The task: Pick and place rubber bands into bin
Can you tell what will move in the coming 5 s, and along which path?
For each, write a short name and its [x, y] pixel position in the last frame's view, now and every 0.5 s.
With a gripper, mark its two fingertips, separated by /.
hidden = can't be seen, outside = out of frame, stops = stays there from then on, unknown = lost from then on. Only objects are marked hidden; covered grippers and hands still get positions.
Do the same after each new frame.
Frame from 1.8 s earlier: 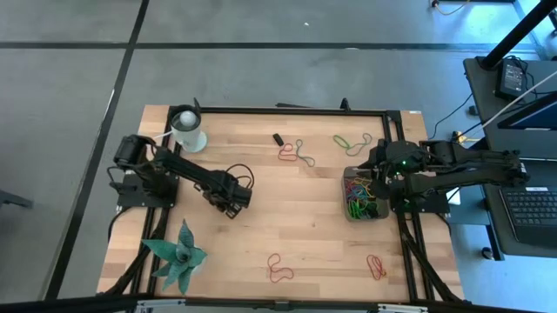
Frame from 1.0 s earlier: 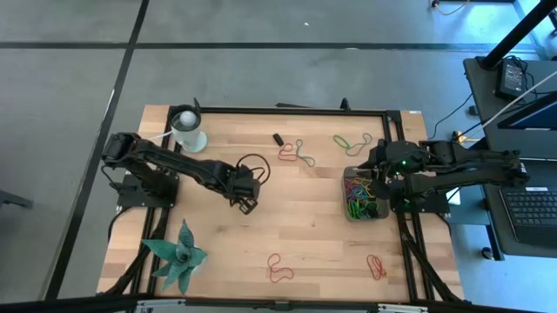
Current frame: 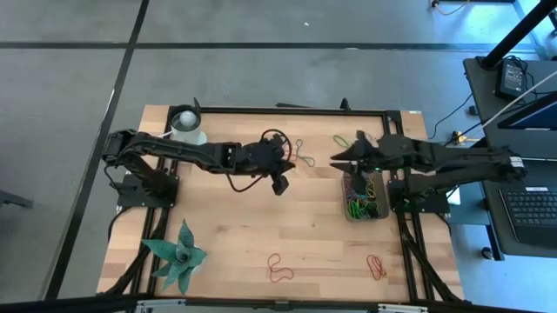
yellow rubber band: [294, 167] [296, 167] [297, 168] [297, 166] [308, 168] [334, 177] [360, 187] [365, 192] [366, 196] stops
robot's left gripper: [294, 165]/[294, 166] [294, 163]/[294, 163] [295, 163]/[295, 163] [296, 162]/[296, 162] [294, 160]/[296, 164] [261, 147]/[263, 151] [240, 147]/[241, 148] [239, 150]/[239, 150] [239, 150]/[239, 150] [242, 157]/[242, 158] [260, 183]/[260, 184]
robot's right gripper: [331, 165]/[332, 159] [301, 172]/[302, 166] [290, 178]/[292, 164] [289, 172]/[289, 169] [289, 171]/[289, 170] [321, 154]/[321, 154] [363, 166]/[363, 166] [362, 192]/[363, 191] [360, 194]/[368, 192] [357, 189]/[367, 184] [350, 184]/[354, 179]

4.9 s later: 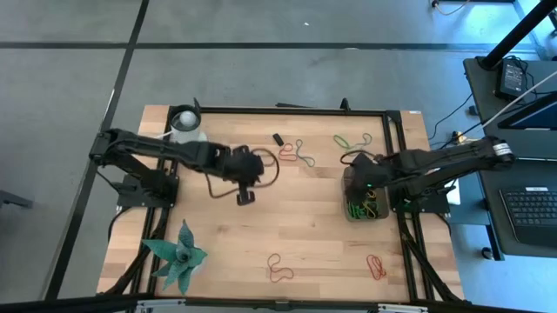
robot's left gripper: [257, 179]/[257, 179] [254, 193]/[254, 193] [246, 203]/[246, 203] [245, 208]/[245, 208] stops
robot's right gripper: [350, 185]/[356, 178] [365, 210]/[365, 210] [381, 250]/[384, 248] [372, 269]/[381, 264] [371, 272]/[377, 268] [377, 269]/[378, 269] [379, 269]/[382, 267] [372, 273]/[378, 269] [375, 271]/[375, 270] [378, 271]/[379, 271] [382, 267]/[384, 266]

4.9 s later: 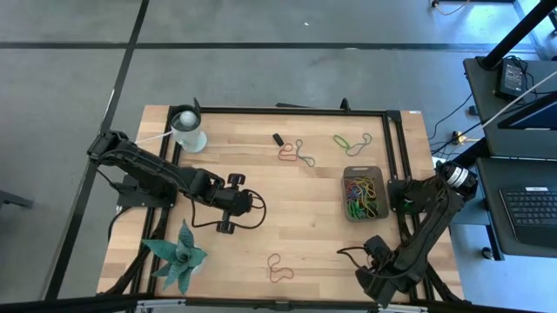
robot's right gripper: [383, 267]/[384, 266] [375, 269]/[381, 265] [374, 269]/[380, 265] [372, 270]/[377, 267] [377, 269]/[377, 269] [391, 262]/[392, 261] [386, 264]/[386, 263] [376, 259]/[376, 259] [363, 254]/[363, 254] [389, 272]/[390, 272] [374, 258]/[375, 258]

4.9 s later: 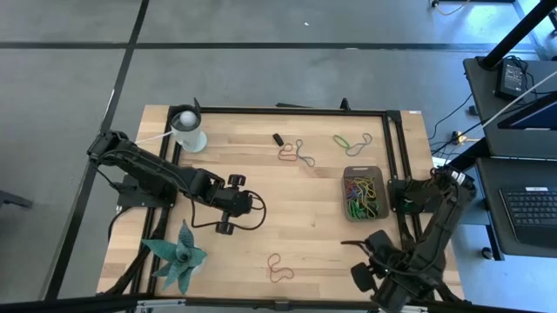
robot's left gripper: [245, 210]/[245, 210] [245, 210]/[245, 210] [245, 210]/[245, 210] [245, 210]/[245, 210] [245, 210]/[245, 210] [243, 210]/[243, 210] [235, 213]/[235, 214] [234, 216]/[234, 216] [236, 217]/[236, 217] [243, 218]/[243, 218] [243, 217]/[243, 217]
robot's right gripper: [375, 262]/[376, 262] [362, 263]/[363, 262] [340, 268]/[342, 267] [333, 273]/[340, 270] [333, 271]/[340, 268] [331, 270]/[337, 266] [343, 271]/[349, 266] [363, 269]/[366, 261] [383, 264]/[383, 256] [384, 261]/[384, 260] [389, 264]/[389, 264]

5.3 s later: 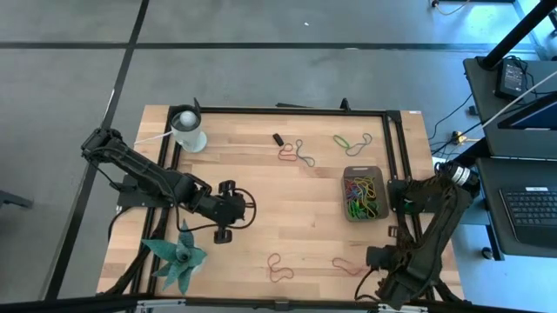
robot's left gripper: [243, 217]/[243, 217] [243, 217]/[243, 217] [242, 217]/[242, 217] [237, 220]/[237, 220] [242, 207]/[242, 207] [250, 202]/[250, 202] [253, 204]/[253, 204] [265, 210]/[265, 210] [285, 235]/[285, 235] [284, 249]/[285, 255] [274, 255]/[275, 262]
robot's right gripper: [390, 257]/[390, 257] [378, 250]/[378, 250] [353, 220]/[353, 220] [374, 195]/[374, 195] [369, 198]/[369, 198] [369, 202]/[371, 200] [373, 195]/[379, 189] [370, 196]/[376, 189] stops

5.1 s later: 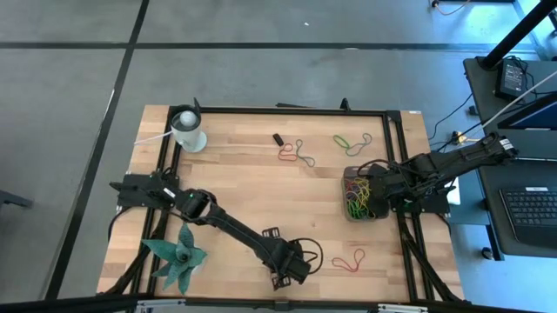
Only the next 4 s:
red rubber band: [279, 269] hidden hidden hidden [306, 160] [308, 165] [311, 166] hidden [366, 146]
robot's left gripper: [272, 257]/[273, 263] [272, 263]/[272, 263] [277, 229]/[277, 229] [283, 175]/[283, 175] [305, 153]/[305, 153] [309, 155]/[309, 155] [317, 146]/[317, 146] [314, 135]/[314, 143] [286, 146]/[286, 149]
robot's right gripper: [370, 197]/[374, 189] [365, 199]/[369, 190] [348, 200]/[350, 191] [324, 190]/[325, 178] [303, 171]/[308, 162] [300, 156]/[307, 145] [303, 150]/[304, 149] [328, 141]/[328, 141] [362, 164]/[362, 164]

